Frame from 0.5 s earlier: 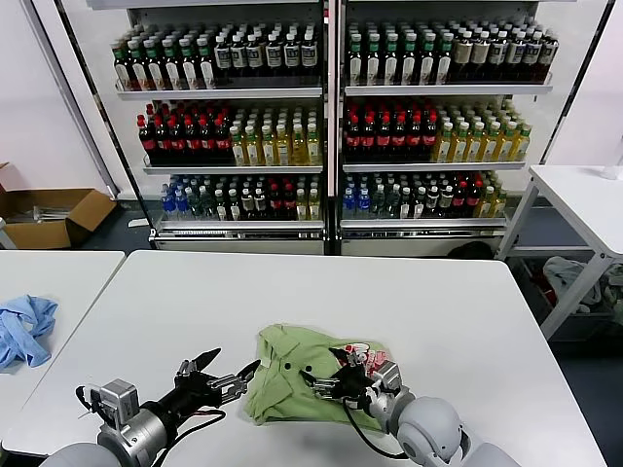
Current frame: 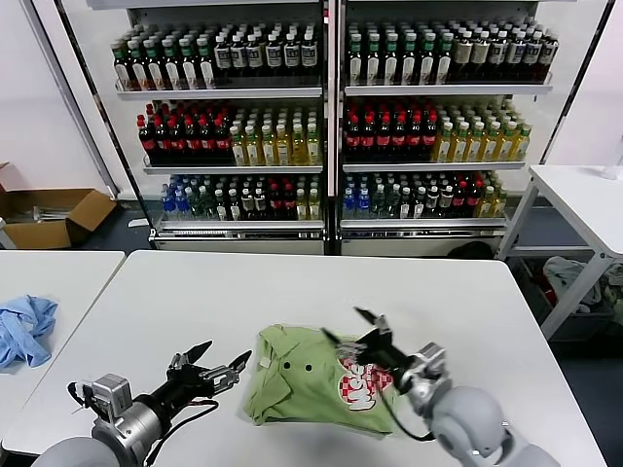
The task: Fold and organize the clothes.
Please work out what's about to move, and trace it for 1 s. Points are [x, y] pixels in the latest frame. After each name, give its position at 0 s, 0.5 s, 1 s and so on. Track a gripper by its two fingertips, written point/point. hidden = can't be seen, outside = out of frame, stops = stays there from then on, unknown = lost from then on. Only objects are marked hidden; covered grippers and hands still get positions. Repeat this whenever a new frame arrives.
robot's left gripper: [213, 345]/[250, 354] [187, 331]/[225, 333] [152, 321]/[194, 320]
robot's right gripper: [355, 312]/[323, 332] [462, 306]/[425, 313] [510, 344]/[470, 346]

